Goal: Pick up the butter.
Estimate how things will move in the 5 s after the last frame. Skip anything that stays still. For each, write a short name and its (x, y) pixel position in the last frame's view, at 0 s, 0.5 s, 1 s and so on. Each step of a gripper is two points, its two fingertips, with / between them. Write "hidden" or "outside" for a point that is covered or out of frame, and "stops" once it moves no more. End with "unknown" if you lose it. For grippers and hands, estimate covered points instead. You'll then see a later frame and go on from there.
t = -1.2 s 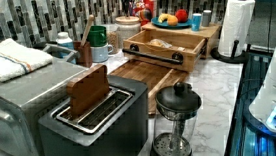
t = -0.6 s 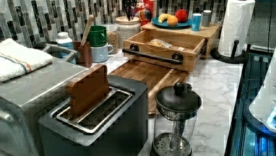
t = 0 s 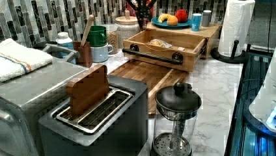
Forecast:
black robot gripper: (142, 30)/(144, 29) (156, 29)/(159, 29) (164, 26)/(168, 25) (167, 26)/(173, 24) (166, 24)/(182, 23) (167, 23)/(189, 24) (169, 35)/(190, 37) (171, 49)/(190, 51) (174, 51)/(189, 53) (175, 51)/(187, 53) (177, 51)/(184, 53)

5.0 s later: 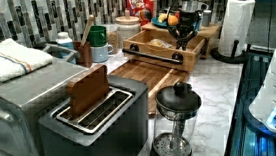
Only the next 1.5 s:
small wrapped butter stick: (180, 52) (178, 42) (176, 33) (175, 25)
black robot gripper: (177, 51)/(184, 53) (175, 41)/(182, 43) (173, 31)/(180, 33) (171, 23)/(178, 25)

